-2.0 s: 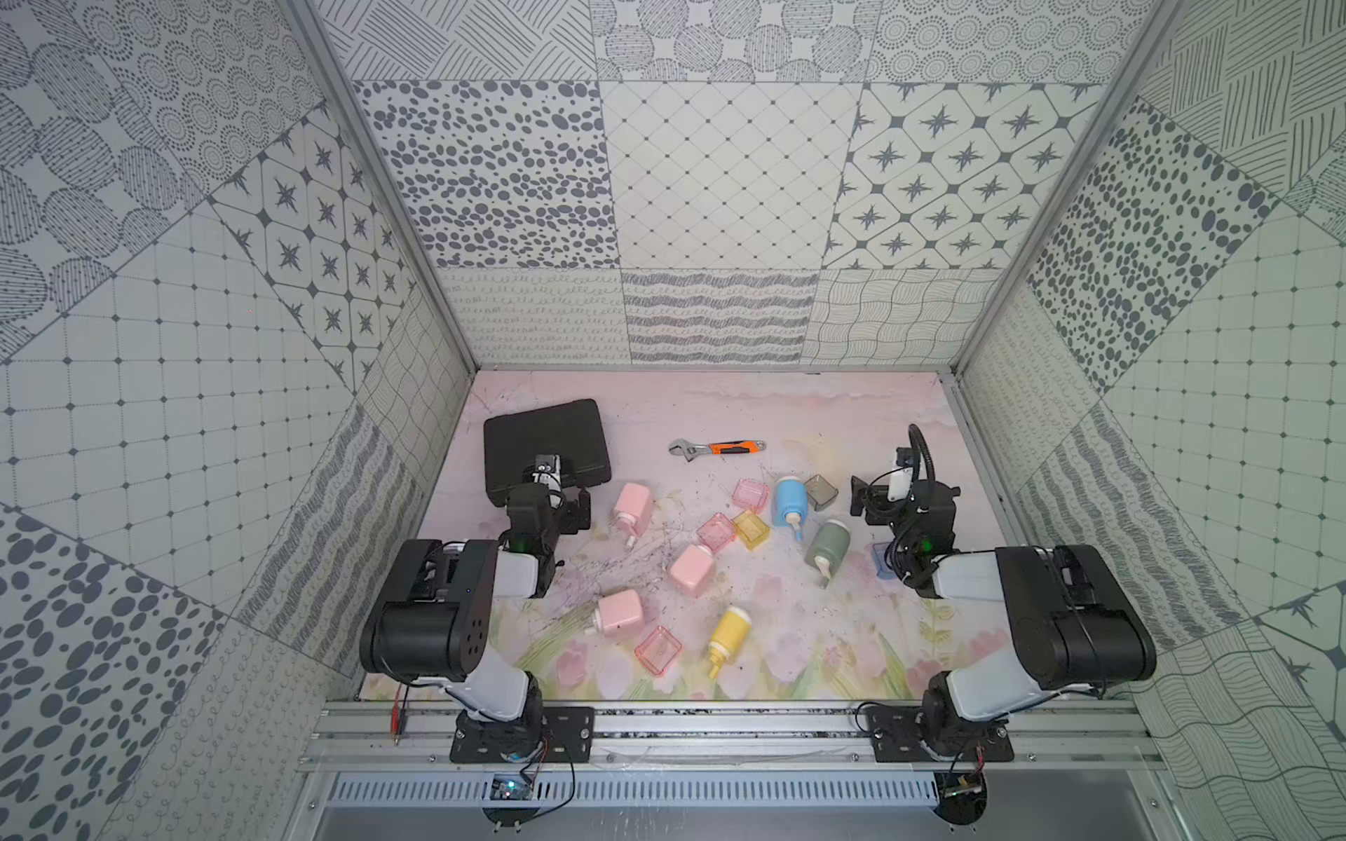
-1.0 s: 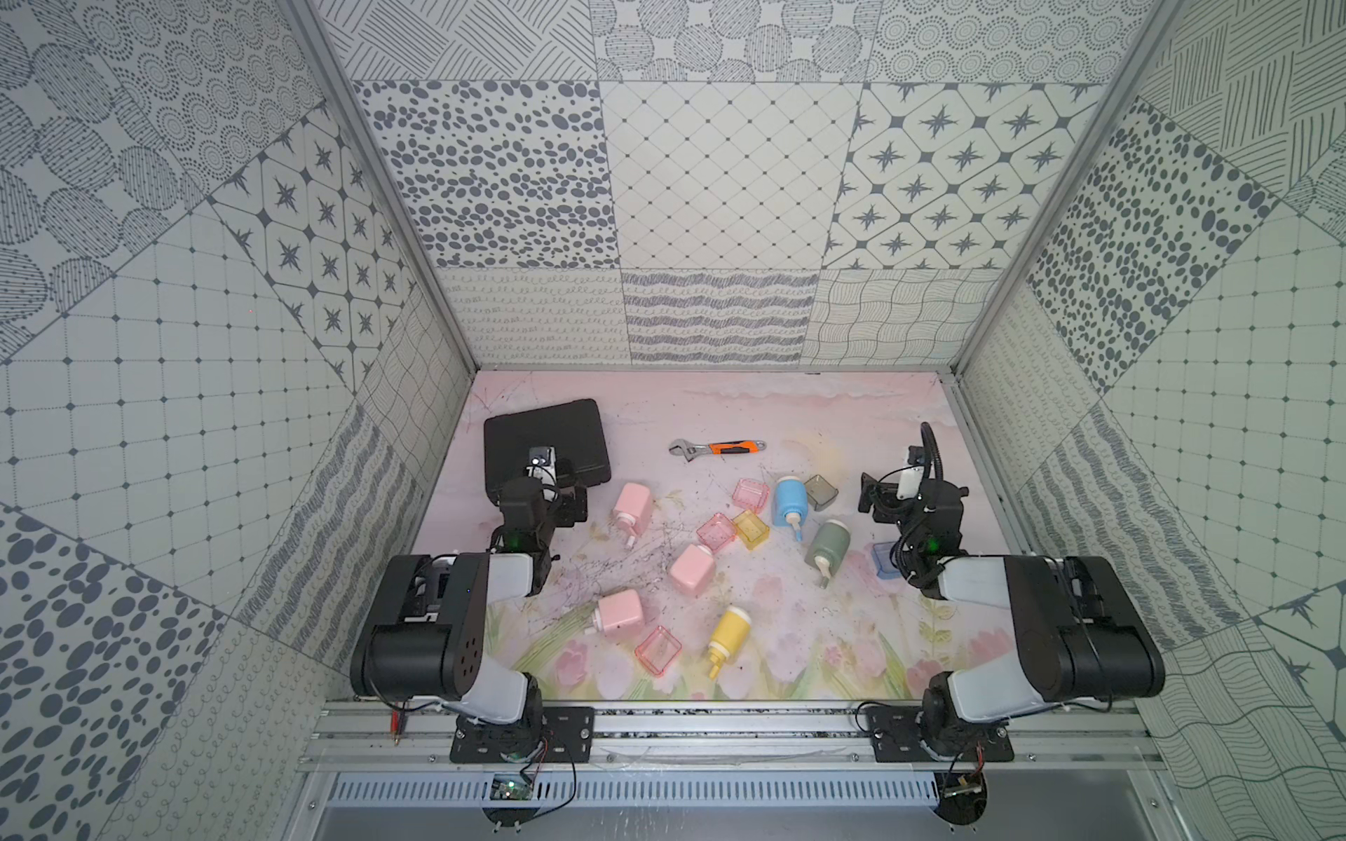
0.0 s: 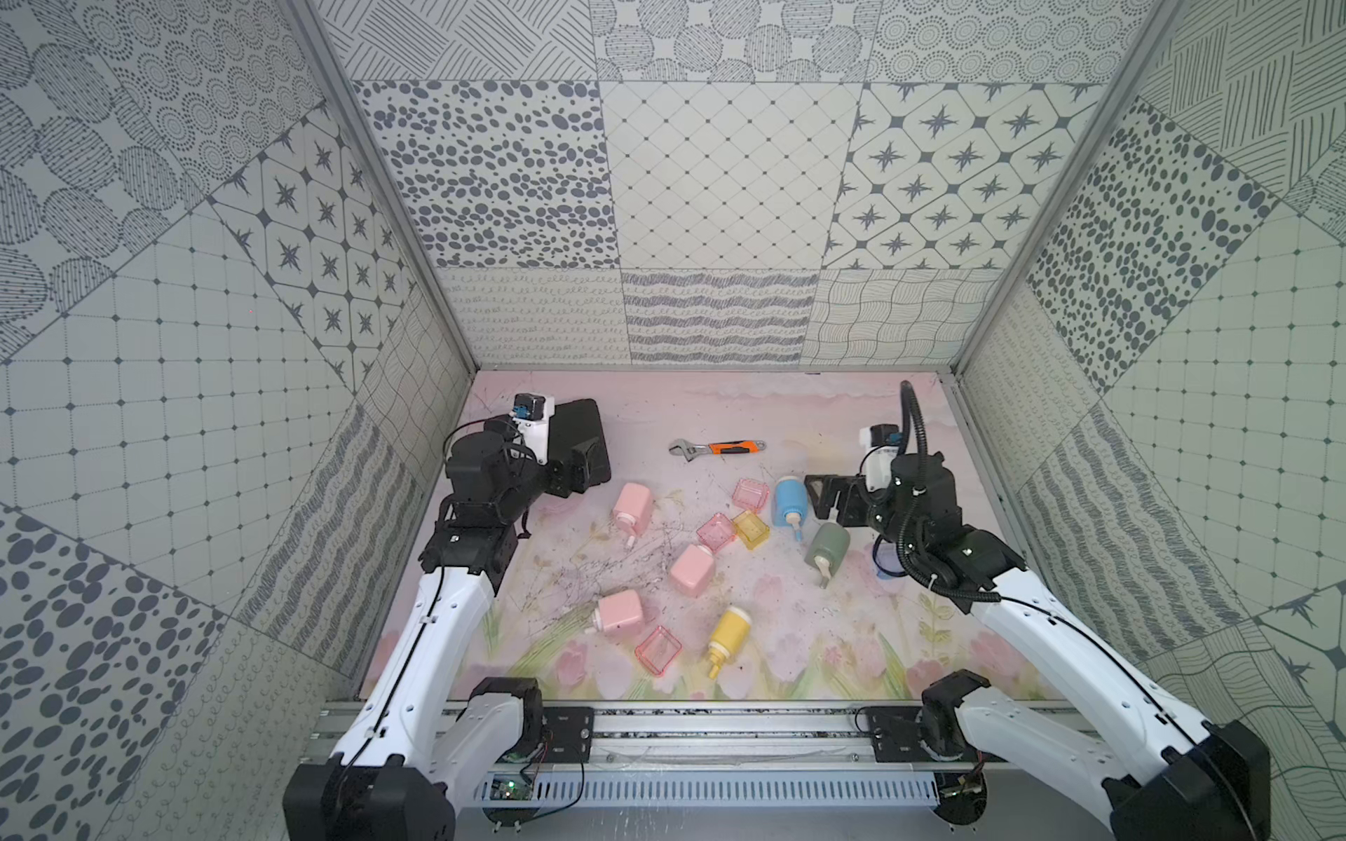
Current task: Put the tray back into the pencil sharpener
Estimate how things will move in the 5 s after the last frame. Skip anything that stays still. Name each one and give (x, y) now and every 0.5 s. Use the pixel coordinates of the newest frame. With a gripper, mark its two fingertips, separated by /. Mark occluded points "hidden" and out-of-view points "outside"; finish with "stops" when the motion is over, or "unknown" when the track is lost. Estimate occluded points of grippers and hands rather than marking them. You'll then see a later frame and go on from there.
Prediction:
clear pink tray: (715, 532) (715, 532) (715, 532) (715, 532) (713, 532) (710, 532) (707, 532) (715, 515) (765, 580) (754, 577) (753, 576)
robot's left gripper: (547, 429)/(594, 439) (568, 466)/(614, 487) (559, 490)/(605, 511) (555, 493)/(600, 515) (555, 490)/(600, 514) (559, 491)/(602, 515) (559, 487)/(601, 513) (553, 483)/(593, 507) (540, 479)/(584, 492) (540, 494)/(587, 490) (553, 515)/(594, 505)
robot's right gripper: (813, 475)/(859, 478) (726, 515)/(766, 495) (709, 516)/(728, 503) (709, 515)/(718, 508) (709, 518)/(719, 511) (714, 520)/(722, 513) (716, 526)/(718, 524) (729, 508)/(730, 508) (788, 582)/(789, 582) (776, 585)/(777, 585) (759, 567)/(785, 572)

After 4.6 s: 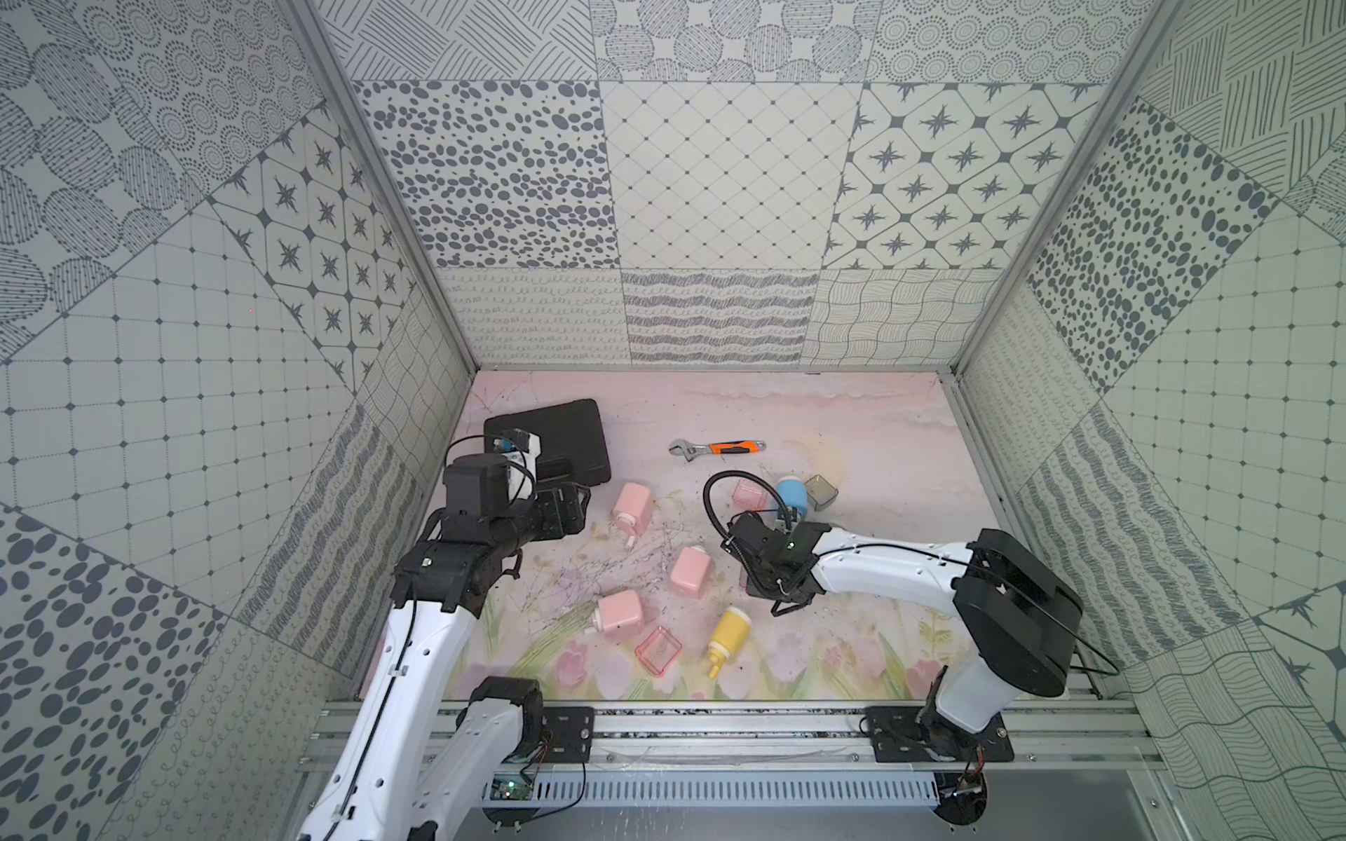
robot's left gripper: (540, 497)/(587, 492) (563, 521)/(604, 511) (650, 562)/(701, 564) (674, 560)/(725, 577) (679, 564)/(709, 574) (672, 550)/(701, 550) (669, 561)/(694, 546) (669, 572)/(690, 553) (662, 564)/(695, 531) (597, 523)/(628, 504) (557, 483)/(603, 485)
robot's right gripper: (774, 583)/(775, 583) (760, 560)/(786, 565) (795, 543)/(831, 550) (814, 544)/(853, 551) (822, 547)/(862, 555) (842, 554)/(882, 563) (840, 544)/(881, 551) (841, 547)/(884, 553) (821, 544)/(863, 542) (722, 563)/(751, 535) (663, 570)/(690, 537)

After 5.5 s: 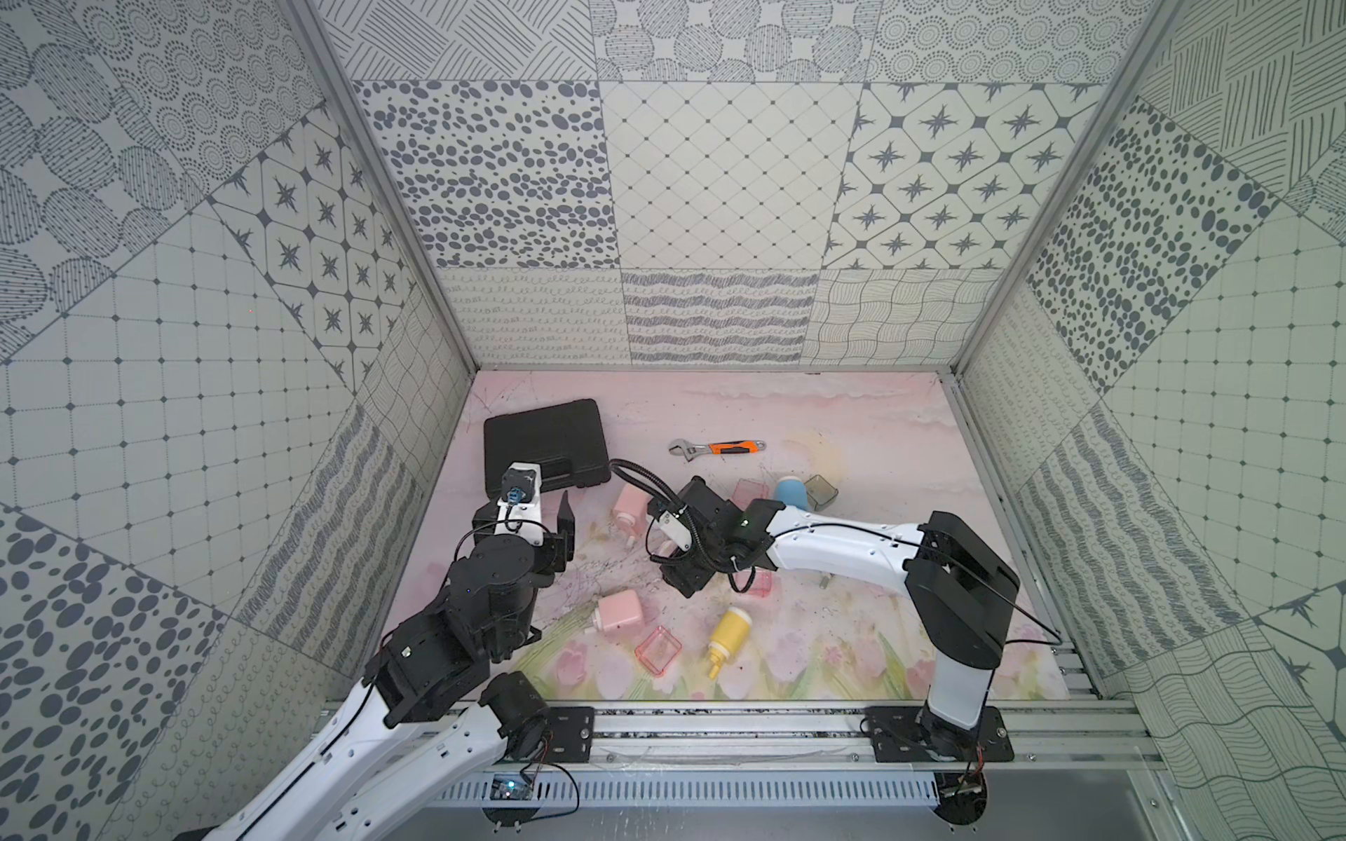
pink pencil sharpener: (679, 561) (677, 559) (688, 526) (696, 561) stops
robot's left gripper: (513, 489)/(565, 493) (496, 491)/(550, 494) (487, 498)/(547, 500) (497, 500)/(555, 503) (515, 503)/(572, 510) (574, 500)/(624, 532) (651, 512)/(676, 564) (679, 524)/(694, 576) (695, 523)/(700, 575) (702, 528)/(702, 575) (707, 542)/(705, 582)
robot's right gripper: (664, 579)/(690, 549) (666, 576)/(685, 554) (685, 562)/(696, 536) (695, 583)/(696, 554) (694, 587)/(693, 548) (706, 536)/(731, 509) (763, 543)/(799, 549) (774, 549)/(808, 557) (761, 568)/(784, 575) stops

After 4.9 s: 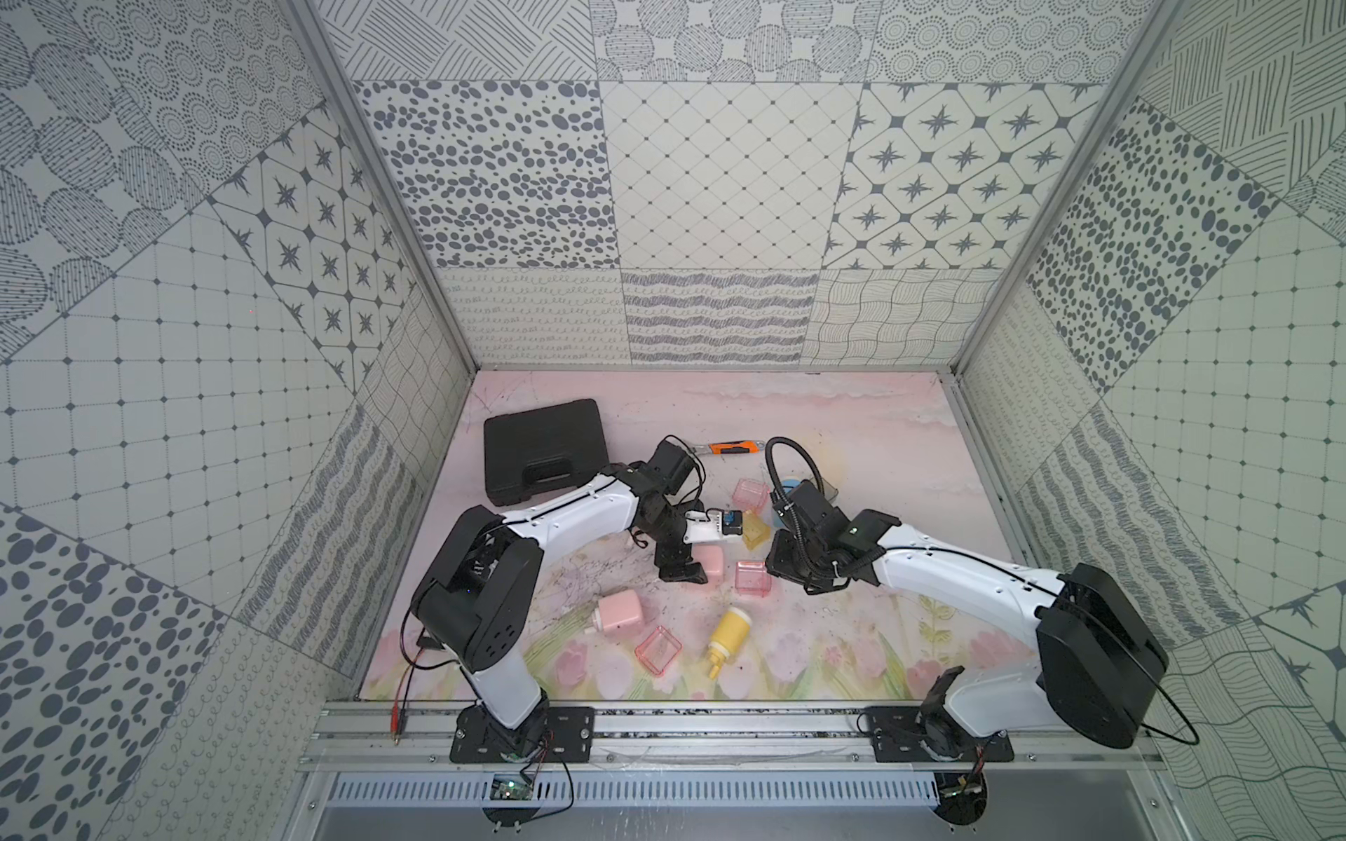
pink pencil sharpener: (704, 561) (704, 566) (705, 566) (707, 567) (710, 565) (712, 563) (713, 560) (714, 538) (715, 515) (708, 450) (699, 440)
robot's left gripper: (707, 538)/(705, 582) (703, 556)/(701, 584) (704, 556)/(702, 584) (707, 558)/(705, 586) (710, 552)/(708, 581) (711, 550)/(709, 578) (713, 546)/(711, 575) (711, 541)/(711, 570) (708, 512)/(714, 541) (694, 447)/(710, 470) (686, 440)/(699, 461)
robot's right gripper: (766, 562)/(788, 570) (762, 563)/(780, 569) (760, 569)/(771, 573) (753, 573)/(761, 576) (739, 572)/(749, 575) (734, 555)/(747, 560) (754, 559)/(760, 562) (731, 563)/(737, 566) (762, 537)/(776, 544) (798, 508)/(813, 516) (807, 482)/(821, 489)

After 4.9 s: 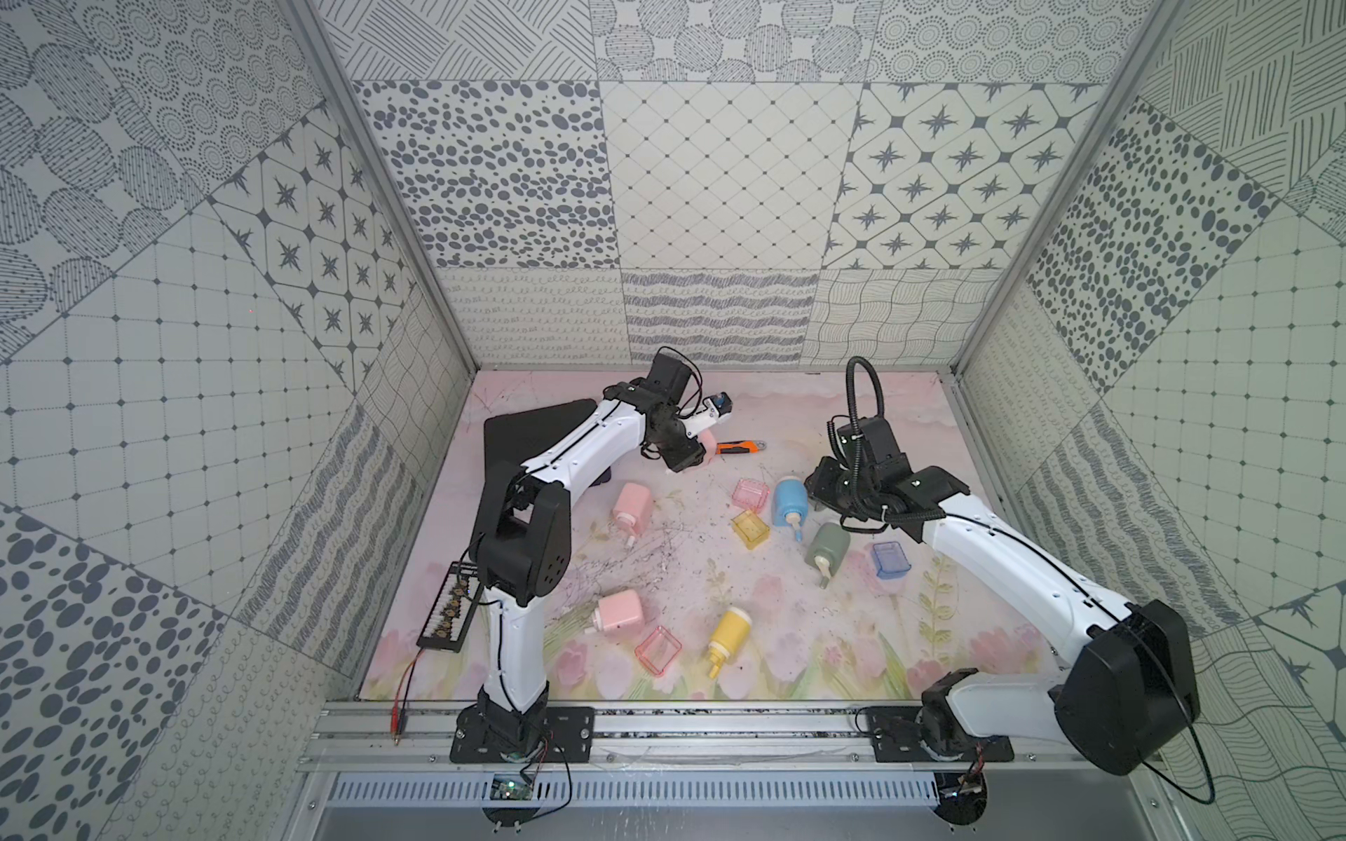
pink pencil sharpener: (700, 437) (694, 456) (687, 471) stops
robot's left gripper: (688, 440)/(701, 462) (692, 458)/(707, 477) (686, 475)/(708, 488) (672, 478)/(698, 485) (664, 480)/(698, 486) (652, 453)/(691, 457) (584, 451)/(629, 450) (545, 479)/(600, 470) (542, 483)/(595, 472) (548, 476)/(601, 468) (554, 465)/(607, 464)
robot's right gripper: (806, 481)/(820, 488) (813, 485)/(827, 492) (817, 487)/(831, 494) (819, 489)/(833, 495) (823, 491)/(838, 498) (794, 508)/(812, 513) (729, 526)/(748, 523) (734, 525)/(748, 519) (734, 530)/(744, 525) (736, 533)/(738, 531) (736, 547)/(737, 547)

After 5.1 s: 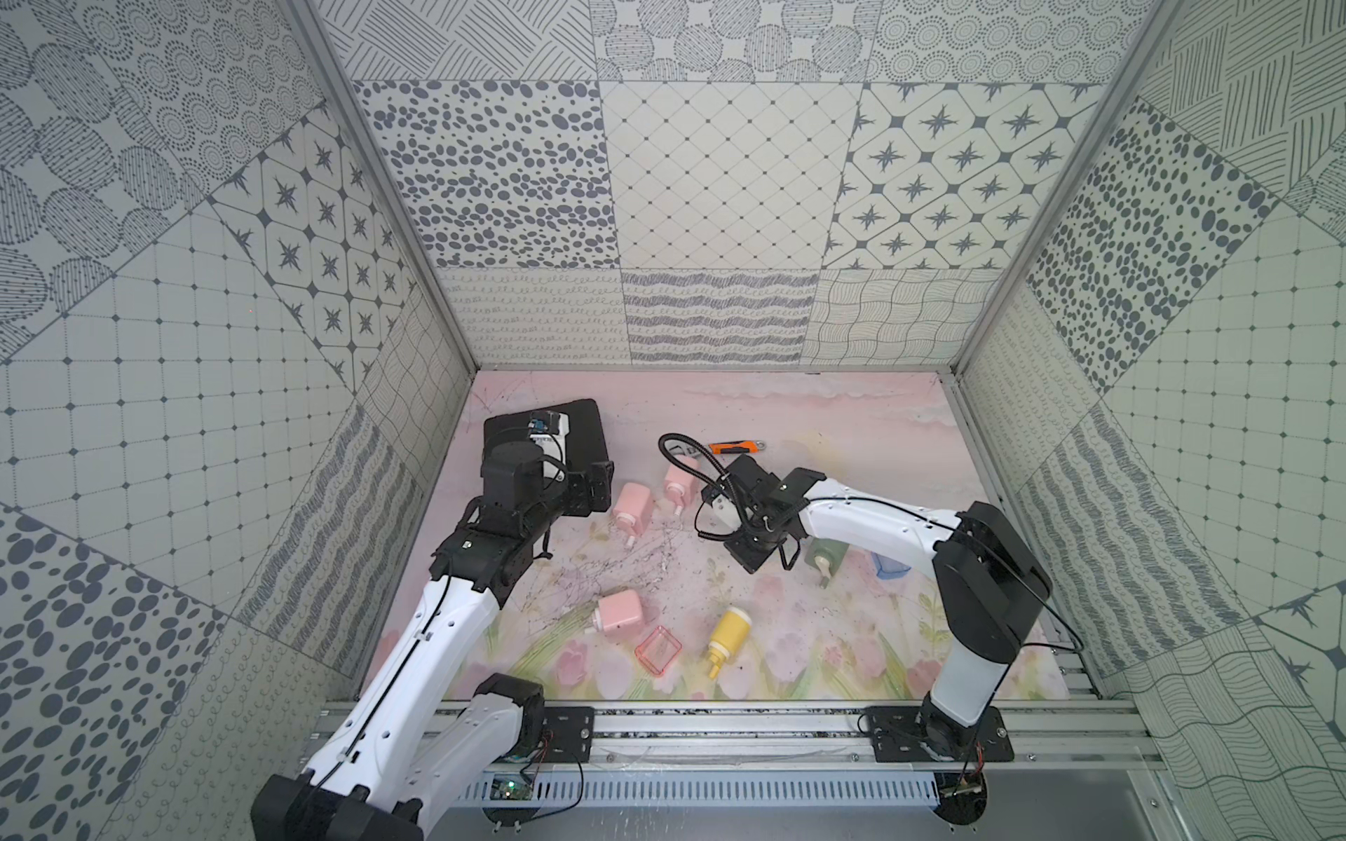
yellow pencil sharpener: (728, 635) (728, 635) (728, 635) (728, 635) (728, 635) (728, 635) (719, 633) (710, 629) (686, 592) (686, 568) (687, 553)
robot's left gripper: (557, 464)/(609, 465) (586, 459)/(633, 479) (594, 454)/(636, 478) (659, 505)/(694, 539) (702, 572)/(734, 617) (718, 590)/(748, 636) (715, 606)/(737, 641) (716, 615)/(731, 640) (697, 565)/(707, 592) (698, 541)/(701, 566) (699, 540)/(702, 564)
robot's right gripper: (741, 552)/(741, 552) (749, 572)/(750, 572) (742, 577)/(752, 556) (795, 526)/(821, 523) (831, 539)/(858, 543) (852, 539)/(880, 546) (856, 547)/(884, 554) (854, 549)/(881, 555) (838, 547)/(865, 551) (823, 547)/(847, 552) (818, 548)/(843, 552)

